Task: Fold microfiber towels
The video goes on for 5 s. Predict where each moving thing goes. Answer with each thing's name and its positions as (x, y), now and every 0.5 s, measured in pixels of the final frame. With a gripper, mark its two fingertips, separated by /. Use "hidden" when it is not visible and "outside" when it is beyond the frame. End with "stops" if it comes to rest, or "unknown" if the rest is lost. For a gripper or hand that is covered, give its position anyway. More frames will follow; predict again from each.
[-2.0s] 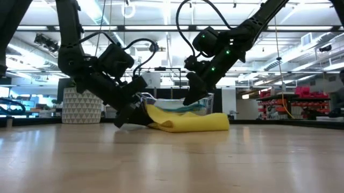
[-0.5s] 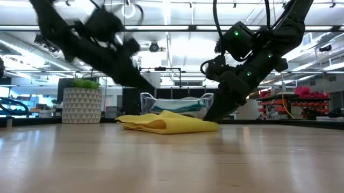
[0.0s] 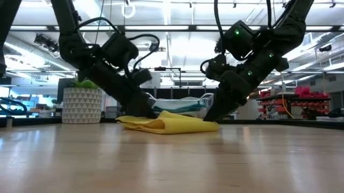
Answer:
yellow microfiber towel: (168, 123) (170, 123) (171, 125) (174, 125) (175, 125) (174, 125) (180, 116) (185, 111) (188, 108) (177, 109) (163, 110)
robot's left gripper: (156, 118)/(157, 118) (165, 96)/(165, 96) (173, 116)/(174, 116) (169, 88)/(170, 88) (162, 102)/(158, 105) (165, 131)/(165, 137) (178, 103)/(179, 103) (187, 90)/(188, 90) (149, 56)/(151, 52) (114, 124)/(117, 125) (132, 130)/(133, 131)
robot's right gripper: (204, 121)/(204, 122) (208, 125)/(208, 125) (208, 124)/(208, 125) (209, 122)/(209, 122) (205, 113)/(205, 114) (206, 111)/(206, 111) (214, 105)/(203, 97) (207, 106)/(203, 101) (205, 98)/(204, 97) (195, 74)/(193, 73) (172, 88)/(170, 87)

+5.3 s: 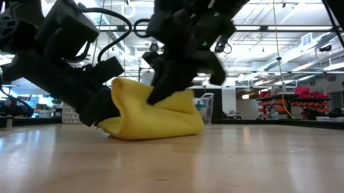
yellow microfiber towel: (154, 112) (152, 123) (153, 121) (152, 123) (149, 124) (148, 124) (148, 122) (149, 119) (151, 114) (156, 109) (168, 92)
robot's left gripper: (134, 130)/(135, 131) (117, 119)/(118, 122) (121, 69)/(120, 63) (138, 93)/(139, 93) (130, 125)/(130, 125) (133, 97)/(127, 96) (136, 126)/(126, 141) (132, 136)/(131, 137) (144, 106)/(144, 106) (149, 100)/(149, 100) (133, 69)/(131, 69)
robot's right gripper: (151, 100)/(150, 100) (148, 123)/(142, 119) (151, 77)/(142, 75) (173, 90)/(170, 91) (163, 125)/(162, 125) (162, 126)/(161, 126) (162, 126)/(161, 126) (168, 120)/(165, 121) (182, 112)/(167, 100) (168, 114)/(166, 111) (172, 74)/(172, 74)

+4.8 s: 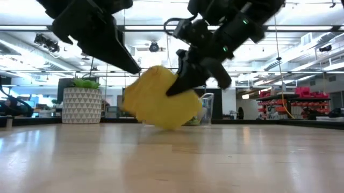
yellow microfiber towel: (161, 99) (177, 82) (183, 79) (183, 77) (180, 84) (177, 95) (177, 99) (176, 100) stops
robot's left gripper: (142, 73)/(140, 74) (127, 74)/(128, 73) (125, 82)/(125, 81) (126, 79)/(127, 78) (128, 79)/(128, 78) (128, 79)/(128, 78) (127, 80)/(128, 78) (127, 80)/(128, 79) (127, 80)/(128, 79) (127, 80)/(128, 79) (130, 77)/(130, 77)
robot's right gripper: (167, 96)/(167, 95) (179, 63)/(179, 63) (182, 72)/(182, 72) (183, 80)/(183, 80) (182, 79)/(182, 79) (179, 94)/(179, 94) (177, 88)/(176, 89) (170, 96)/(170, 96) (171, 111)/(171, 111) (170, 94)/(170, 94) (183, 107)/(183, 107)

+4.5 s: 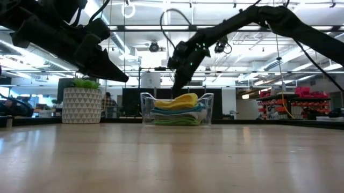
robot's left gripper: (127, 80)/(128, 79) (130, 77)/(130, 77) (136, 59)/(136, 59) (116, 48)/(115, 48) (99, 34)/(99, 34) (91, 33)/(91, 33) (89, 35)/(89, 34) (92, 41)/(92, 41) (94, 51)/(93, 51) stops
robot's right gripper: (170, 94)/(170, 94) (183, 107)/(183, 107) (170, 70)/(170, 70) (189, 44)/(189, 44) (236, 36)/(236, 36) (254, 35)/(254, 35) (265, 37)/(265, 37) (262, 45)/(262, 45) (259, 58)/(259, 59) stops

